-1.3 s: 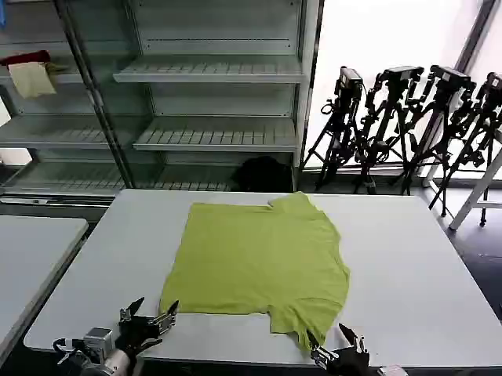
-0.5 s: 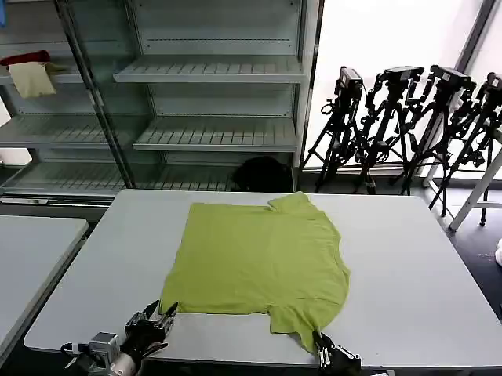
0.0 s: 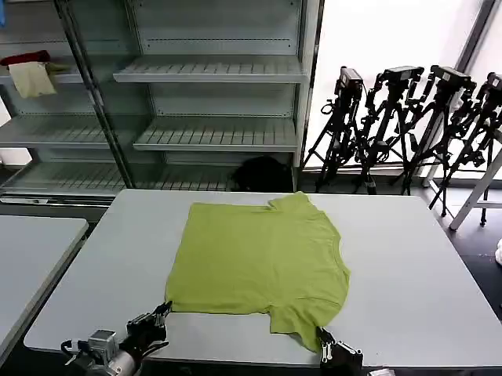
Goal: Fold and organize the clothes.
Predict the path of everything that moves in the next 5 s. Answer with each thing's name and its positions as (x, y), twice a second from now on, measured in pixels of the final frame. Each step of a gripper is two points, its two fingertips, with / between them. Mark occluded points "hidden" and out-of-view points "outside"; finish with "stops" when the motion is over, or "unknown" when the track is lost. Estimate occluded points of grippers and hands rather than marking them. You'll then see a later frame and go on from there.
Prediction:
green T-shirt: (262, 263) (262, 257) (262, 250) (262, 245) stops
robot's left gripper: (170, 301)/(170, 301) (169, 279)/(169, 279) (173, 267)/(173, 267) (177, 258)/(177, 258) (166, 256)/(192, 257) (161, 249)/(189, 251) (158, 253)/(185, 254) (161, 265)/(188, 266) (162, 268)/(189, 270) (178, 270)/(178, 270) (177, 270)/(177, 270)
robot's right gripper: (318, 320)/(318, 320) (316, 299)/(316, 299) (318, 264)/(318, 264) (313, 248)/(313, 248) (299, 246)/(325, 241) (309, 242)/(334, 238) (314, 254)/(340, 250) (321, 272)/(347, 268) (332, 274)/(340, 273) (336, 276)/(336, 276) (336, 275)/(336, 275)

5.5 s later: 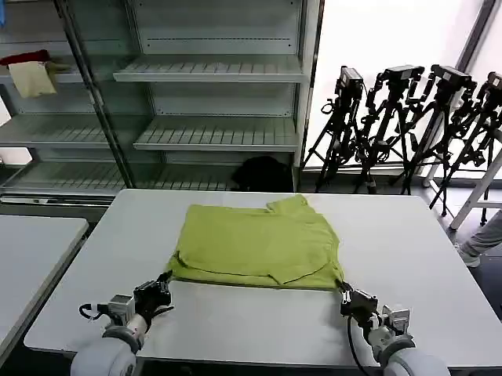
green T-shirt: (259, 247) (249, 266) (242, 281) (236, 284) stops
robot's left gripper: (170, 272)/(170, 272) (156, 298)/(156, 298) (145, 316)/(145, 316) (113, 316)/(146, 316) (108, 293)/(141, 291) (132, 230)/(162, 232) (153, 220)/(179, 223) (164, 229)/(187, 233) (158, 228)/(181, 231) (160, 230)/(178, 233) (163, 232)/(179, 234)
robot's right gripper: (337, 280)/(337, 280) (328, 303)/(328, 303) (325, 320)/(325, 320) (316, 321)/(346, 315) (314, 288)/(344, 284) (300, 224)/(327, 221) (291, 214)/(316, 211) (292, 217)/(315, 213) (289, 218)/(311, 215) (284, 221)/(306, 217) (290, 224)/(296, 223)

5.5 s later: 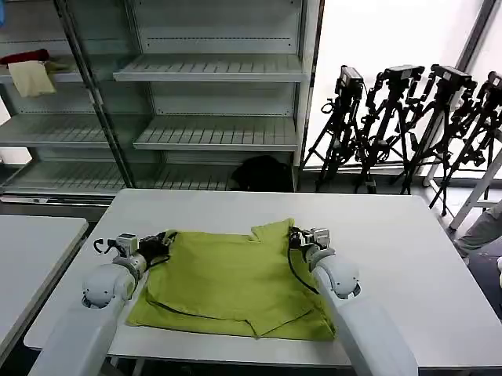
green T-shirt: (236, 284) (235, 283) (233, 282) (232, 287) (231, 296) (227, 299) (224, 301) (221, 302) stops
robot's left gripper: (172, 234)/(172, 234) (175, 232)/(175, 232) (167, 224)/(167, 224) (166, 233)/(166, 233) (158, 255)/(158, 255) (150, 270)/(150, 270) (145, 272)/(145, 272) (141, 275)/(141, 275) (124, 275)/(151, 280) (116, 272)/(145, 273) (115, 278)/(145, 275)
robot's right gripper: (290, 225)/(290, 225) (290, 220)/(290, 220) (293, 217)/(293, 217) (293, 239)/(293, 239) (295, 266)/(295, 266) (297, 282)/(297, 282) (297, 289)/(297, 289) (300, 291)/(300, 291) (288, 294)/(315, 286) (287, 273)/(315, 266) (284, 255)/(312, 247)

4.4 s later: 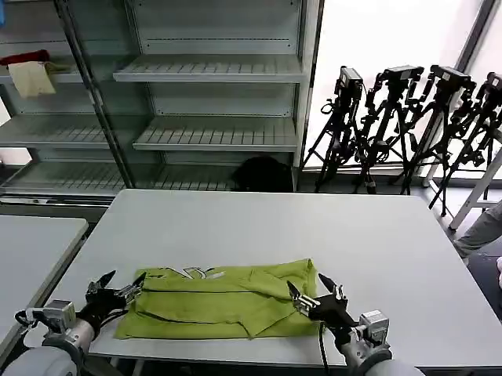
green T-shirt: (220, 302) (220, 302) (220, 302) (220, 302) (220, 302) (209, 298) (167, 287) (133, 278) (159, 282) (165, 283) (167, 284)
robot's left gripper: (117, 271)/(145, 273) (115, 277)/(145, 275) (114, 283)/(145, 278) (131, 288)/(144, 285) (145, 290)/(145, 290) (140, 281)/(140, 281) (98, 256)/(98, 256) (61, 225)/(61, 225) (145, 241)/(145, 241) (193, 255)/(193, 255) (197, 258)/(223, 271)
robot's right gripper: (287, 279)/(315, 272) (284, 256)/(312, 248) (285, 255)/(313, 247) (284, 254)/(312, 246) (285, 252)/(313, 244) (287, 252)/(315, 245) (294, 254)/(322, 247) (302, 255)/(330, 249) (308, 258)/(335, 253) (309, 257)/(336, 252) (310, 255)/(338, 251)

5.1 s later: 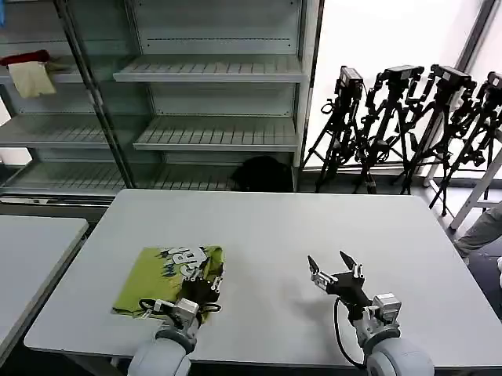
green T-shirt: (168, 284) (169, 284) (169, 284) (169, 284) (170, 284) (172, 284) (169, 283) (139, 274) (83, 256) (84, 251) (127, 255)
robot's left gripper: (201, 258)/(227, 270) (191, 238)/(220, 244) (124, 252)/(154, 253) (119, 267)/(146, 267) (126, 273)/(151, 271) (141, 272)/(145, 271) (148, 272)/(148, 272) (132, 264)/(132, 264) (59, 231)/(59, 231) (83, 222)/(83, 222) (187, 259)/(187, 260)
robot's right gripper: (310, 254)/(337, 249) (306, 249)/(334, 244) (303, 251)/(331, 245) (304, 255)/(332, 249) (302, 256)/(329, 251) (303, 256)/(330, 250) (305, 254)/(333, 248) (310, 252)/(338, 247) (314, 254)/(342, 249) (324, 259)/(352, 255) (325, 257)/(352, 253)

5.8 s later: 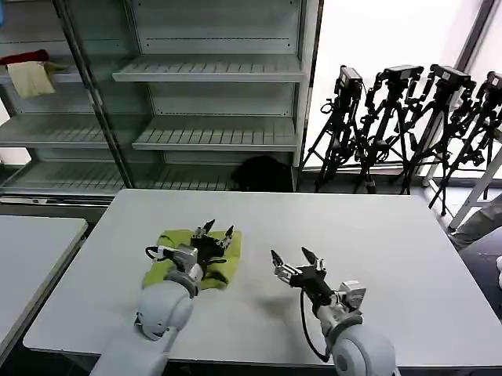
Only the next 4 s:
green T-shirt: (195, 261) (195, 261) (195, 261) (199, 261) (216, 262) (234, 263) (257, 263) (261, 264) (261, 264)
robot's left gripper: (213, 224)/(239, 233) (173, 207)/(202, 213) (151, 211)/(181, 215) (144, 212)/(174, 215) (145, 213)/(176, 216) (148, 214)/(178, 217) (150, 217)/(181, 220) stops
robot's right gripper: (280, 248)/(307, 244) (237, 248)/(261, 251) (220, 247)/(243, 254) (230, 256)/(230, 256) (231, 257)/(231, 257) (244, 248)/(244, 248) (291, 256)/(291, 256) (287, 251)/(311, 256) (309, 244)/(335, 246)

